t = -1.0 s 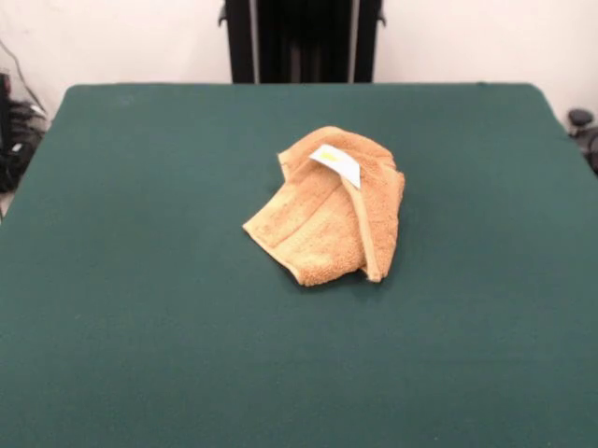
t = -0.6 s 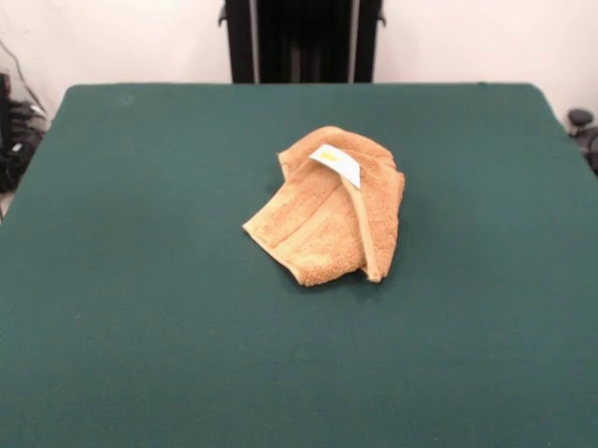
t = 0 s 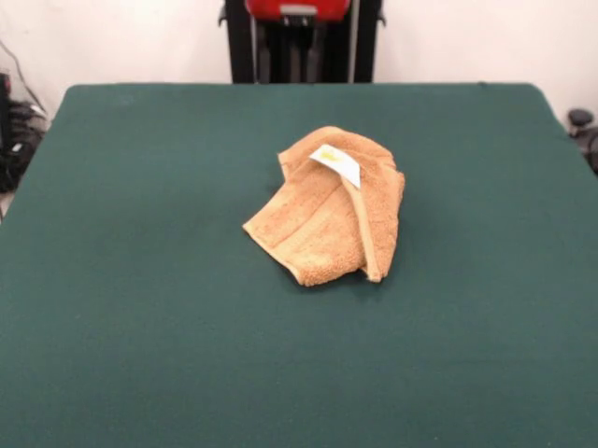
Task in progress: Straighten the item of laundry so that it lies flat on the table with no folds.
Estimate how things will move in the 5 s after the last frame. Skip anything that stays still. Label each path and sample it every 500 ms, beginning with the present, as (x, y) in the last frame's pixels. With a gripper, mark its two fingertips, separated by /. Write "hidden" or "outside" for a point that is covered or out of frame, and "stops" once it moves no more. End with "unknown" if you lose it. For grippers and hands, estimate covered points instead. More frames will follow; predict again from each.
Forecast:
orange towel: (333, 205) (335, 208) (343, 223) (355, 232) (361, 237) (369, 241) (367, 242) (377, 234) (380, 225) (381, 214) (387, 203)
gripper: (311, 82)/(273, 82) (327, 161)/(292, 163) (341, 225)/(306, 229) (353, 237)/(317, 241) (360, 240)/(323, 245) (369, 254)/(348, 257) (372, 266)/(372, 266) (414, 241)/(414, 241) (451, 194)/(451, 194) (442, 172)/(442, 172) (461, 153)/(461, 153)

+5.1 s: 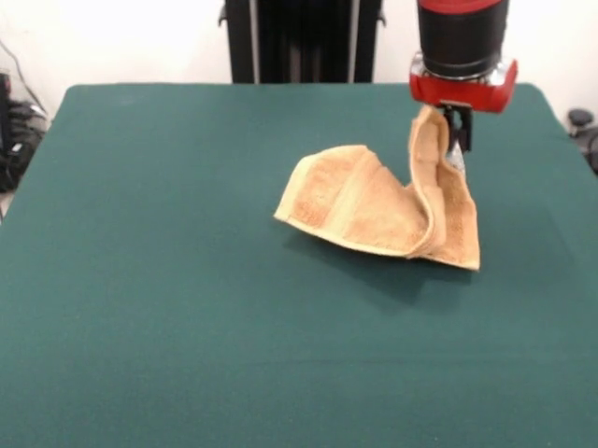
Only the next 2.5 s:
orange towel: (389, 201) (396, 189) (400, 176) (409, 155) (418, 141) (422, 136)
gripper: (462, 151)/(462, 151) (464, 140)/(464, 140) (446, 129)/(446, 129) (455, 105)/(455, 105) (472, 91)/(472, 91) (476, 101)/(459, 88)

